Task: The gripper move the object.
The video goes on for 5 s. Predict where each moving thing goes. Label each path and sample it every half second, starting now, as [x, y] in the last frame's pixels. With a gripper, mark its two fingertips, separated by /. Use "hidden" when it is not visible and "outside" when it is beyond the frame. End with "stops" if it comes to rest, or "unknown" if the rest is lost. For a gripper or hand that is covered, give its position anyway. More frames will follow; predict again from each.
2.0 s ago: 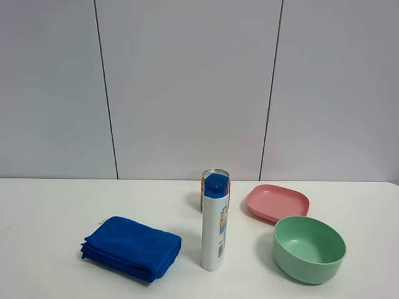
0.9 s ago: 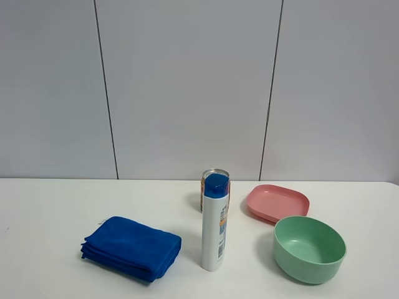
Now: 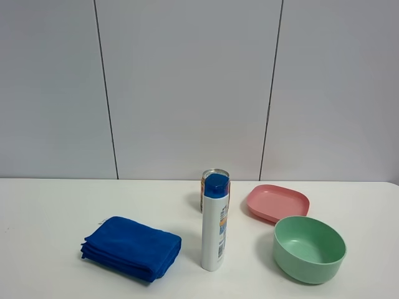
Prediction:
black robot gripper: outside outside [17, 61]/[46, 47] [97, 78]/[132, 76] [165, 93]/[207, 88] [189, 122]/[234, 114] [193, 142]/[238, 136] [198, 155]/[241, 155] [201, 166]/[242, 169] [202, 173]/[241, 178] [200, 182]/[237, 189]

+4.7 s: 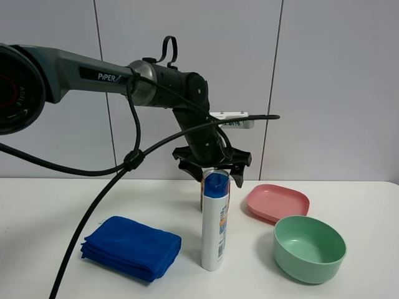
gold drink can: [215, 192] [215, 192] [215, 192] [215, 192] [210, 190] [199, 157] [142, 88] [78, 126] [32, 195] [57, 251] [61, 278]
black robot gripper: [201, 181]/[239, 187] [198, 183]/[236, 191] [198, 183]/[233, 192] [198, 188]/[232, 197] [195, 186]/[227, 194] [184, 149]/[215, 161] [124, 82]/[160, 95] [58, 114]/[102, 129] [10, 177]/[59, 192] [35, 238]/[82, 246] [41, 263]/[86, 277]

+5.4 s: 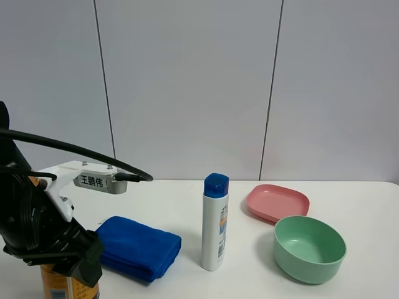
gold drink can: [70, 284] [90, 278] [93, 272] [95, 270] [96, 273] stops
black robot gripper: [49, 270]/[94, 284] [71, 266]/[112, 280] [74, 262]/[115, 276] [77, 261]/[116, 275] [78, 264]/[117, 279] [78, 265]/[118, 280] [79, 264]/[119, 278] [69, 234]/[116, 246] outside outside outside

